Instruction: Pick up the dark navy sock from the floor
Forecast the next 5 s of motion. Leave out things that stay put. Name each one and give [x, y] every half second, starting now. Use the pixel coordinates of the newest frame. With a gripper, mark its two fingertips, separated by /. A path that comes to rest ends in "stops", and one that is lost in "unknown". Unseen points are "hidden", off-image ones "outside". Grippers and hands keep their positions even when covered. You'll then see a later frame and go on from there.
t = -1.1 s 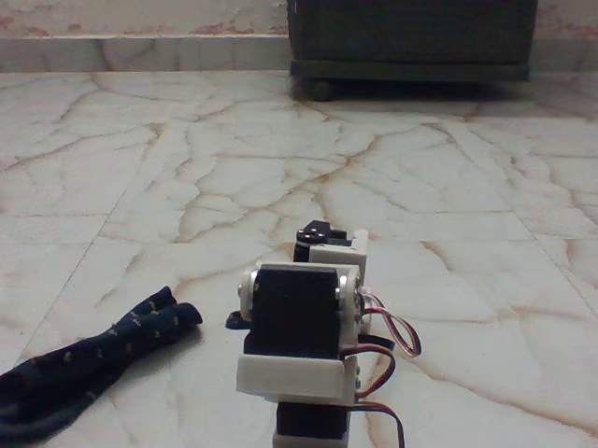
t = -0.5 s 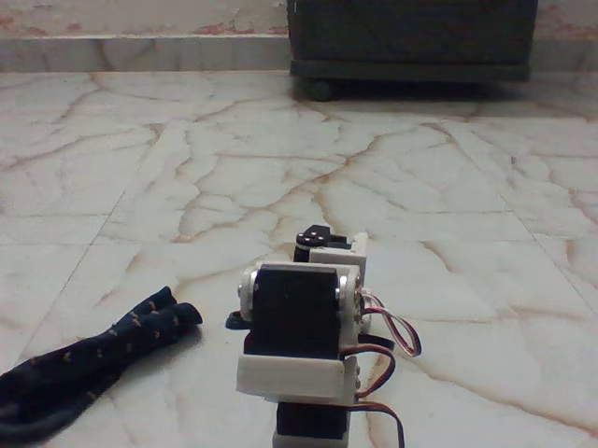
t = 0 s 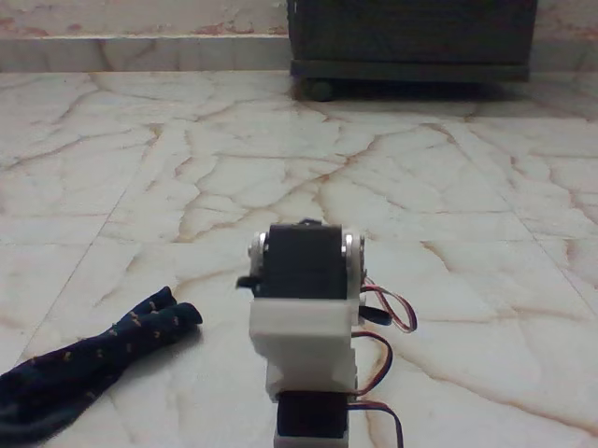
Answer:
dark navy sock: [90, 368] [90, 368] [90, 368] [90, 368] [90, 368] [90, 368] [100, 376] [142, 392] [216, 387] [269, 352] [302, 307]
gripper: [339, 235]/[339, 235] [289, 269]/[289, 269] [237, 329]/[237, 329] [197, 350]/[191, 339] [155, 372]/[148, 363] [140, 396]/[133, 388] [147, 399]/[147, 399] [189, 378]/[189, 378] [250, 336]/[250, 336] [327, 299]/[327, 298] [337, 236]/[337, 236]

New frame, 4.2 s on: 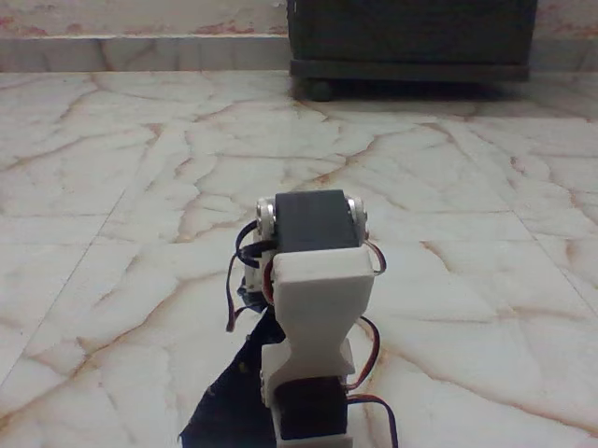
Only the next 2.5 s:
dark navy sock: [249, 379] [282, 334] [315, 289] [348, 245] [345, 245] [343, 245]
gripper: [284, 328]/[284, 328] [337, 281]/[337, 281] [337, 214]/[337, 214] [343, 203]/[343, 203] [338, 203]/[337, 203] [338, 205]/[337, 205]

